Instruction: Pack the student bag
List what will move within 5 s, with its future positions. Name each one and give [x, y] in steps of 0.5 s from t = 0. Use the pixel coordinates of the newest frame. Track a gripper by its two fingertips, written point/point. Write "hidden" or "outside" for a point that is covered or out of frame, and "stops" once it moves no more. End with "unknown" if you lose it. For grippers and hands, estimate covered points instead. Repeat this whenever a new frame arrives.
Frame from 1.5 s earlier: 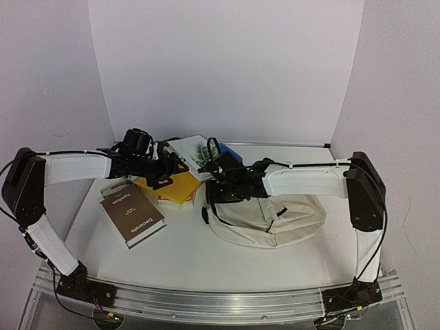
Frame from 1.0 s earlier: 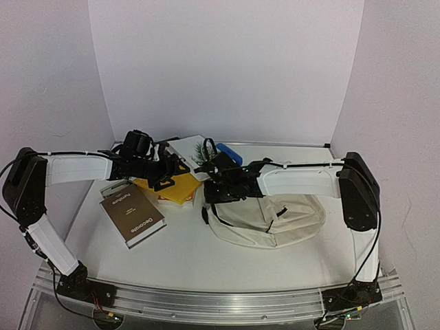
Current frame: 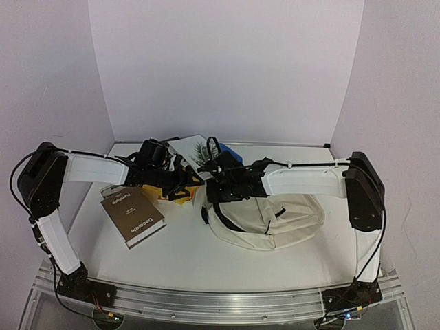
left gripper: [204, 183]/[190, 195] [209, 187]/[200, 195] [214, 190]/[210, 195] [211, 189]/[209, 192] [211, 188]/[209, 191] [211, 188]/[209, 191] [213, 187]/[209, 191] [198, 166]/[189, 175] [154, 156]/[143, 171] [128, 160]/[120, 175] [128, 164]/[122, 177]
right gripper: [208, 198]/[210, 201] [221, 190]/[223, 193] [233, 183]/[235, 186] [275, 172]/[276, 175] [294, 185]/[296, 188] [294, 186]/[295, 188] [279, 172]/[282, 179] [264, 169]/[268, 178] [258, 171]/[263, 179] stops

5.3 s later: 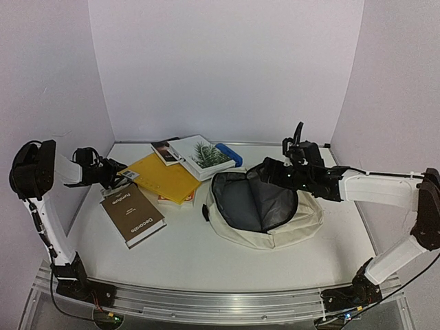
yellow folder: [165, 175] [166, 176] [165, 175] [158, 169] [151, 164] [148, 160] [151, 160] [170, 152] [193, 143] [217, 133] [215, 142]
left gripper: [128, 166]/[123, 177] [127, 167]/[123, 173] [124, 166]/[122, 169] [116, 159]/[114, 162] [108, 153]/[106, 156] [103, 150]/[101, 152] [104, 154]/[102, 156] [116, 155]/[112, 161] [131, 156]/[124, 166] [146, 157]/[135, 171] [160, 150]/[151, 163]
right gripper: [258, 171]/[261, 180] [255, 171]/[259, 181] [247, 172]/[253, 182] [220, 176]/[228, 189] [192, 181]/[202, 196] [173, 181]/[185, 200] [168, 175]/[181, 198] [187, 166]/[198, 183] [212, 155]/[219, 166] [237, 144]/[240, 148] [243, 151]/[246, 153]

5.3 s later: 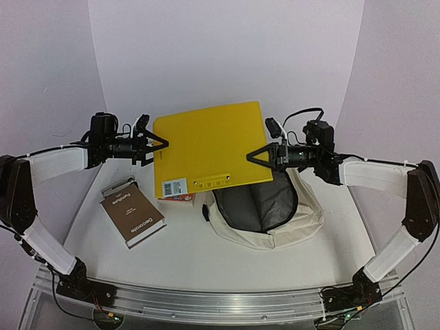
cream backpack: [264, 206] [264, 206] [264, 206] [264, 206] [264, 206] [265, 204] [266, 203] [268, 202] [270, 201] stops
yellow folder: [212, 149] [211, 148] [208, 153] [195, 164] [193, 169] [195, 173] [198, 177] [203, 180] [212, 180] [220, 180] [224, 185]
left gripper: [168, 144]/[162, 157] [166, 151]/[164, 154] [165, 152]/[163, 155] [161, 160]/[159, 163] [161, 163]/[159, 166] [163, 167]/[161, 169] [166, 170]/[164, 173] [170, 173]/[168, 175] [179, 173]/[177, 175] [188, 173]/[185, 176] [191, 177]/[189, 179]
right gripper: [246, 157]/[249, 159] [245, 156]/[248, 159] [245, 152]/[248, 156] [262, 156]/[267, 163] [272, 182]/[278, 187] [266, 174]/[272, 178] [259, 161]/[262, 164] [254, 149]/[256, 153] [257, 147]/[259, 151] stops

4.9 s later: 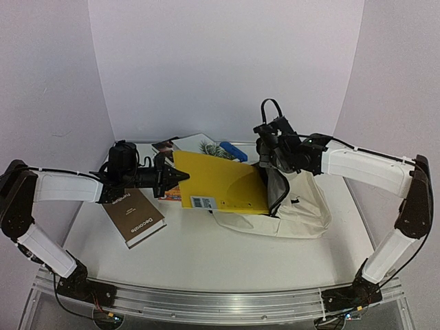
cream backpack: [272, 199] [272, 199] [268, 199] [266, 199] [268, 199] [271, 201] [269, 204] [269, 203] [268, 203] [263, 205] [257, 206]
yellow folder: [223, 184] [232, 188] [250, 189] [264, 190] [273, 191] [276, 194] [270, 197] [270, 196] [270, 197] [265, 199] [257, 201]
left gripper: [190, 176]/[188, 179] [200, 180]/[197, 183] [219, 181]/[216, 184] [234, 182]/[231, 185] [243, 186]/[241, 188] [246, 186]/[241, 189] [232, 183]/[223, 188] [219, 188]/[215, 193] [218, 185]/[215, 189] [214, 177]/[212, 180] [211, 166]/[208, 169]
right gripper: [259, 145]/[261, 148] [256, 145]/[258, 148] [249, 144]/[251, 147] [245, 143]/[247, 146] [244, 143]/[246, 147] [248, 145]/[250, 148] [252, 148]/[254, 151] [253, 147]/[255, 150] [254, 148]/[256, 151] [255, 154]/[257, 157] [257, 162]/[259, 166]

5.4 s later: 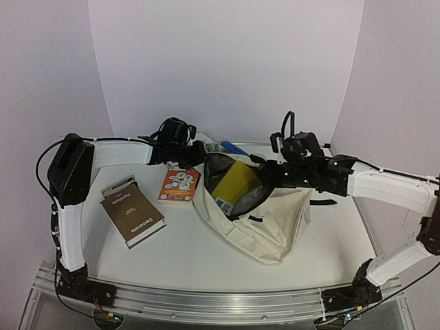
left gripper: [208, 157]/[205, 161] [203, 172]/[200, 176] [198, 187]/[195, 191] [195, 188]/[193, 192] [193, 187]/[190, 191] [195, 185]/[191, 189] [195, 169]/[180, 179] [145, 165]/[127, 183] [116, 183]/[103, 205] [111, 187]/[99, 210] [112, 186]/[99, 209]
right gripper: [258, 169]/[260, 173] [248, 166]/[250, 170] [237, 163]/[239, 167] [251, 169]/[253, 172] [271, 177]/[272, 180] [276, 187]/[278, 191] [285, 181]/[299, 190] [275, 145]/[288, 157] [199, 176]/[211, 185] [173, 195]/[183, 203] [161, 209]/[170, 216]

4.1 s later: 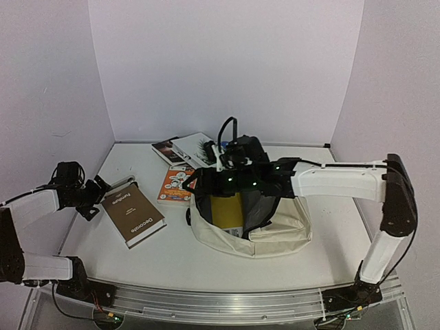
brown Decorate Furniture book: [133, 215] [133, 215] [133, 215] [133, 215] [130, 214] [136, 196] [145, 174] [147, 164] [146, 161] [149, 154] [151, 156]
left gripper: [111, 187]/[99, 210] [111, 186]/[99, 210] [112, 186]/[99, 209] [112, 186]/[99, 209] [112, 186]/[99, 208] [116, 182]/[105, 205] [123, 174]/[115, 197] [134, 162]/[127, 185] [141, 155]/[132, 173] [138, 151]/[134, 157] [138, 151]/[135, 155]
right gripper: [182, 185]/[193, 192] [171, 198]/[180, 205] [159, 211]/[168, 218] [158, 216]/[163, 221] [156, 213]/[159, 217] [158, 193]/[162, 199] [163, 169]/[168, 176] [167, 162]/[172, 169] [169, 160]/[175, 168] [175, 158]/[182, 168] [177, 167]/[183, 177]

